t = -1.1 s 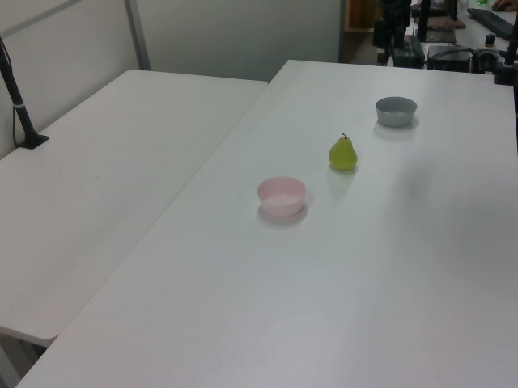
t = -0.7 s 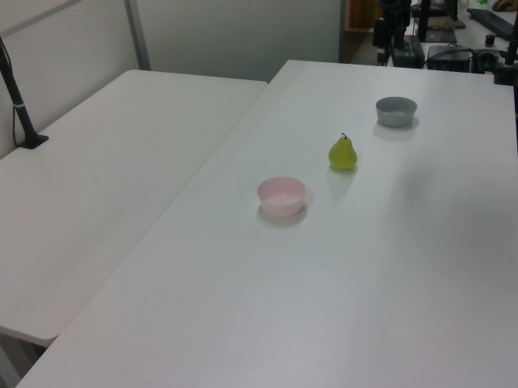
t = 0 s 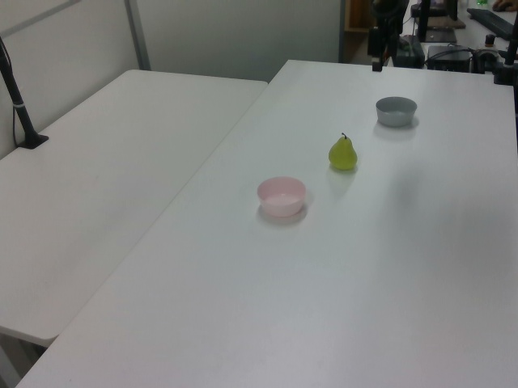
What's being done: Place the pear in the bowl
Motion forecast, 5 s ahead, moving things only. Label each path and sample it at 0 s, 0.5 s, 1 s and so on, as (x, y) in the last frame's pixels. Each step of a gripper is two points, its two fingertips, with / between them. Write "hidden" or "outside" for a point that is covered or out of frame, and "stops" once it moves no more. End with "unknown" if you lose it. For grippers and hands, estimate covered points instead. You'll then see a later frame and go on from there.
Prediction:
green pear: (343, 154) (343, 154) (343, 154) (344, 154) (344, 150) (344, 131) (344, 103) (303, 134) (285, 166) (282, 184) (280, 192)
gripper: (391, 58)/(377, 72) (365, 91)/(354, 107) (349, 124)/(342, 143) (347, 145)/(342, 165) (346, 147)/(342, 165) (350, 117)/(345, 134) (348, 100)/(342, 115) (305, 129)/(293, 144) (292, 160)/(278, 175) (293, 180)/(280, 197) (289, 177)/(274, 198)

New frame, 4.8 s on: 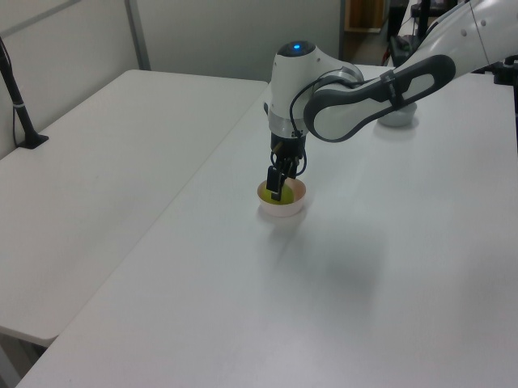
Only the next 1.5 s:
gripper: (290, 180)/(276, 199) (285, 161)/(269, 181) (326, 94)/(309, 110) (387, 47)/(375, 59)

